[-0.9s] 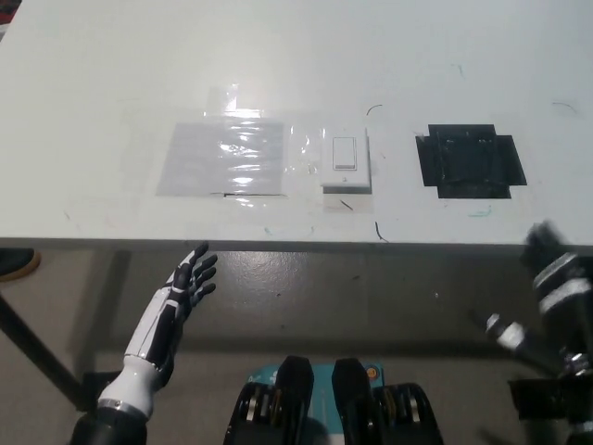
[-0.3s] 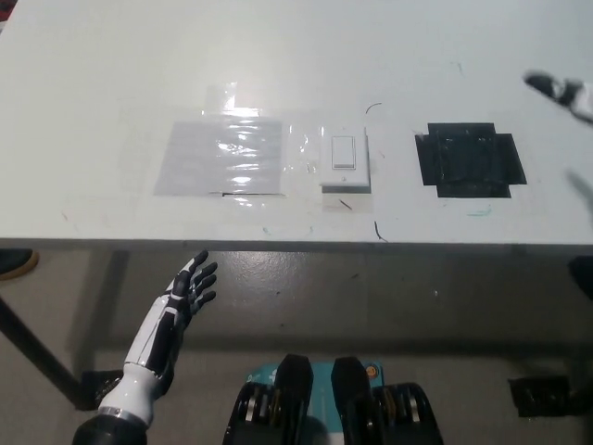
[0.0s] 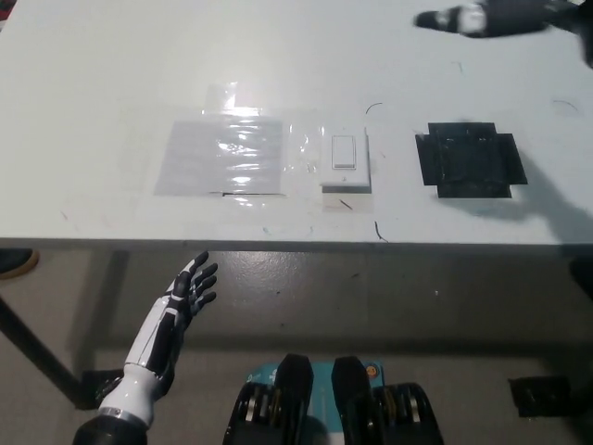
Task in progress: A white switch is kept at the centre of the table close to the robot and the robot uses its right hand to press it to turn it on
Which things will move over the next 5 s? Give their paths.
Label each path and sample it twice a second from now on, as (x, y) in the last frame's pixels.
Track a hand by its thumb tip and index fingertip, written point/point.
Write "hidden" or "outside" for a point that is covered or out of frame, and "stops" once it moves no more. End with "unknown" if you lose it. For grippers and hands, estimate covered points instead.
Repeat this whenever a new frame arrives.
left hand: (184, 273)/(206, 253) (184, 273)/(206, 253) (190, 275)/(206, 253) (193, 275)/(206, 253) (197, 276)/(207, 253) (199, 275)/(207, 253) (202, 275)/(206, 253) (203, 275)/(206, 253) (203, 275)/(206, 252) (195, 268)/(208, 248) (187, 265)/(209, 246)
right hand: (416, 20)/(417, 0) (353, 119)/(319, 25) (362, 163)/(320, 73) (361, 193)/(318, 113) (361, 215)/(317, 139) (367, 228)/(323, 156) (372, 235)/(326, 162) (368, 225)/(327, 147) (372, 96)/(356, 46) (457, 129)/(489, 25) (498, 297)/(553, 161)

